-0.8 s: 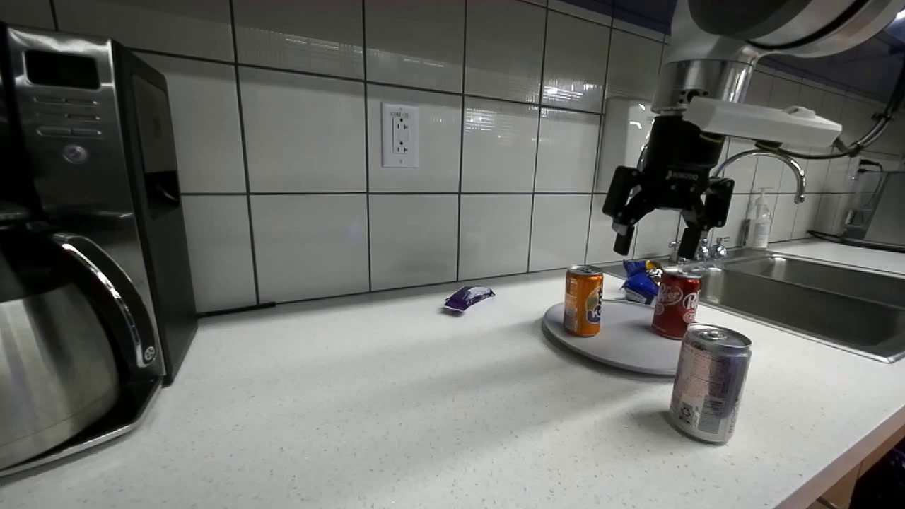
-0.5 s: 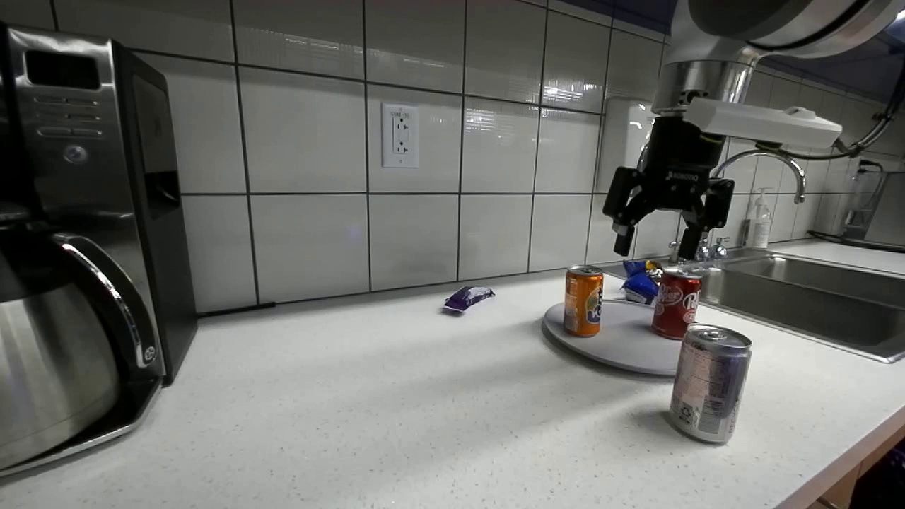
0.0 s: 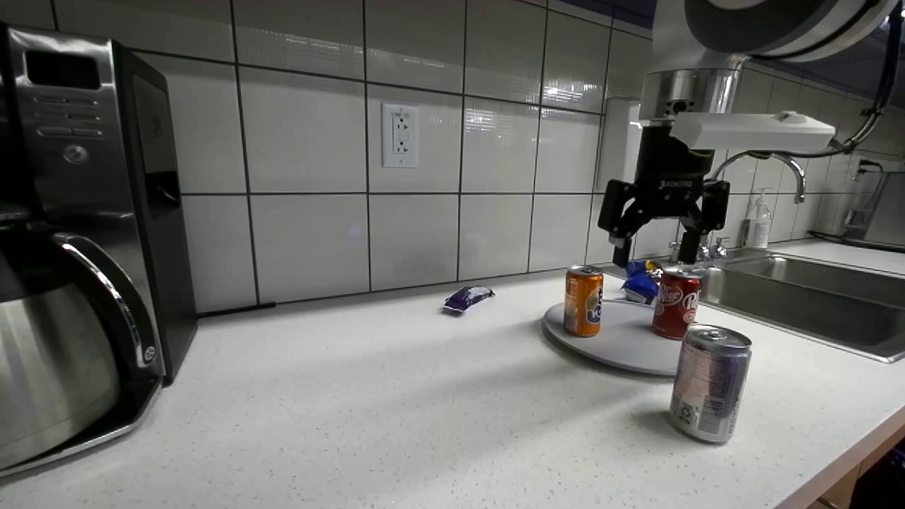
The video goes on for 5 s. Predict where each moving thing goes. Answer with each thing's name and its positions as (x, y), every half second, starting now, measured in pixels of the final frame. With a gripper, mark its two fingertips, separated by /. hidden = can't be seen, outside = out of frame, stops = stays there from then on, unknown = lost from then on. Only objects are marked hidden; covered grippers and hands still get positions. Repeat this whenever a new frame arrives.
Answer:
gripper: (682, 261)/(623, 266) (684, 271)/(620, 278) (700, 282)/(630, 288) (712, 287)/(639, 293) (726, 308)/(647, 311) (745, 317)/(661, 318) (760, 330)/(674, 330) (752, 332)/(671, 333) (749, 345)/(671, 347) (748, 355)/(672, 356) (734, 365)/(681, 366)

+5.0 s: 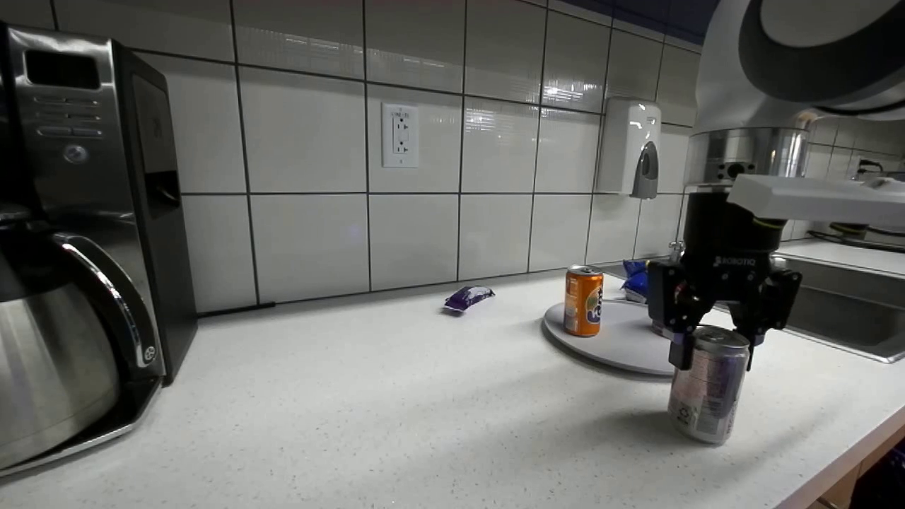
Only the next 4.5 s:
silver soda can: (708, 385) (698, 358) (688, 330) (680, 307) (673, 307) (661, 317) (655, 322) stops
gripper: (734, 365)/(681, 366) (722, 354)/(673, 355) (706, 324)/(659, 323) (704, 293)/(660, 291) (696, 295)/(655, 293) (681, 305)/(643, 303) (684, 296)/(627, 294) (679, 267)/(622, 263) (695, 232)/(635, 225) (731, 210)/(666, 203)

